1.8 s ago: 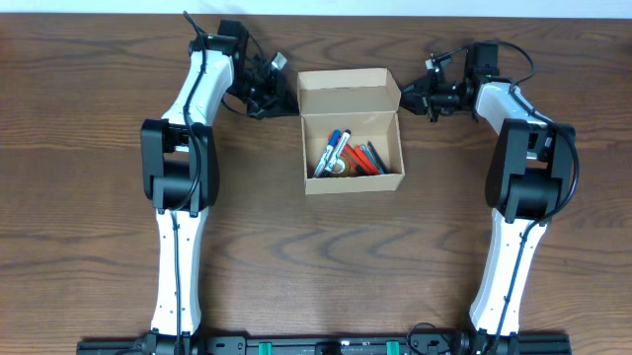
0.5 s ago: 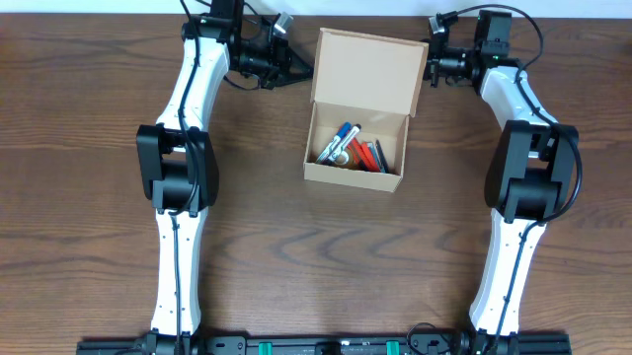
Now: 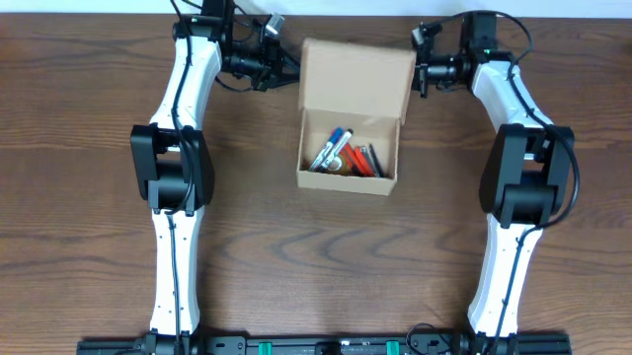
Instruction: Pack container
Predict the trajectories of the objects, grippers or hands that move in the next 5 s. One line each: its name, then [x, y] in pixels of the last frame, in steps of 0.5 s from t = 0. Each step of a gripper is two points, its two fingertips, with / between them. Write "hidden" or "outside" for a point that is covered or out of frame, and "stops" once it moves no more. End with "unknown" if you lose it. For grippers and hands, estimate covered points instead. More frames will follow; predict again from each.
cardboard box with hinged lid: [353, 116] [342, 154] stops
robot's left gripper: [308, 75]/[309, 75] [315, 69]/[315, 68] [297, 88]/[297, 88] [259, 60]/[260, 60] [257, 64]/[258, 65] [257, 65]/[258, 65] [257, 65]/[258, 65] [257, 64]/[258, 64] [222, 62]/[223, 62] [197, 80]/[198, 80] [169, 175]/[170, 175]
robot's right gripper: [377, 69]/[377, 69] [367, 78]/[367, 78] [354, 139]/[354, 139] [356, 152]/[356, 152] [360, 147]/[360, 147] [359, 165]/[359, 165] [360, 177]/[360, 177] [359, 175]/[359, 175] [427, 93]/[427, 93] [499, 82]/[499, 82] [518, 169]/[518, 169]

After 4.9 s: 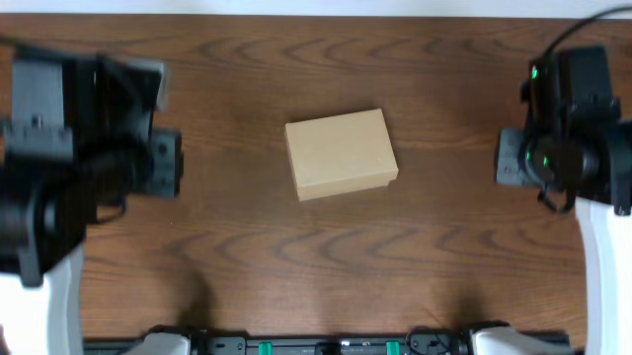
robot's left gripper: [170, 142]/[172, 142] [154, 261]/[155, 261] [157, 259]/[172, 258] [127, 259]/[190, 254] stops
robot's right gripper: [519, 154]/[519, 154] [503, 226]/[504, 226] [487, 222]/[519, 228] [476, 214]/[538, 225] [476, 214]/[538, 225] [476, 214]/[538, 225] [493, 128]/[559, 143] [497, 104]/[568, 111] [476, 150]/[537, 157] [466, 171]/[523, 177] [477, 171]/[534, 179]

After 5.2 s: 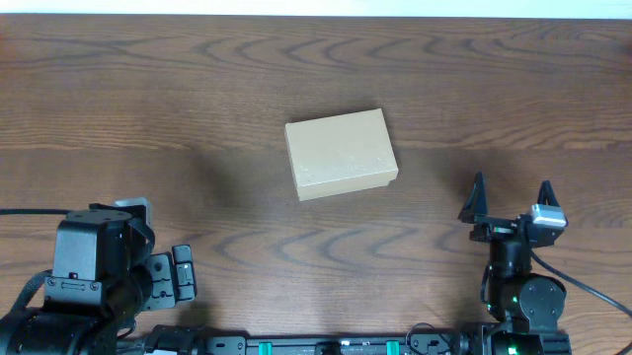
robot's left gripper: [125, 262]/[189, 257] [125, 262]/[189, 257] [125, 262]/[189, 257] [125, 262]/[189, 257] [125, 262]/[189, 257] [125, 262]/[189, 257] [125, 262]/[189, 257] [125, 262]/[189, 257] [125, 262]/[189, 257] [130, 174]/[195, 171] [61, 48]/[150, 53]
robot's right gripper: [482, 174]/[540, 181] [487, 180]/[547, 187] [484, 182]/[544, 189] [466, 190]/[521, 195] [458, 196]/[512, 198] stops

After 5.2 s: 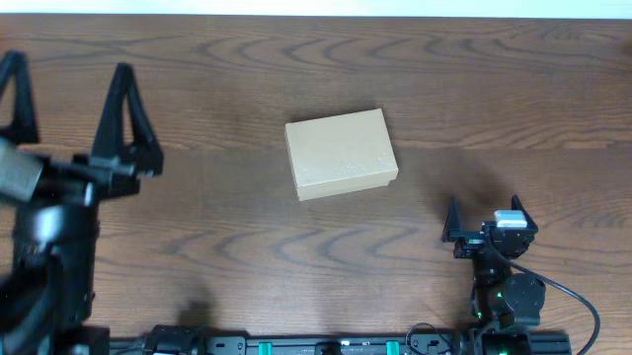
robot's left gripper: [19, 46]/[123, 57] [0, 131]/[106, 131] [80, 183]/[159, 181] [94, 191]/[167, 188] [93, 194]/[165, 189] [118, 187]/[181, 183] [144, 200]/[198, 197] stops

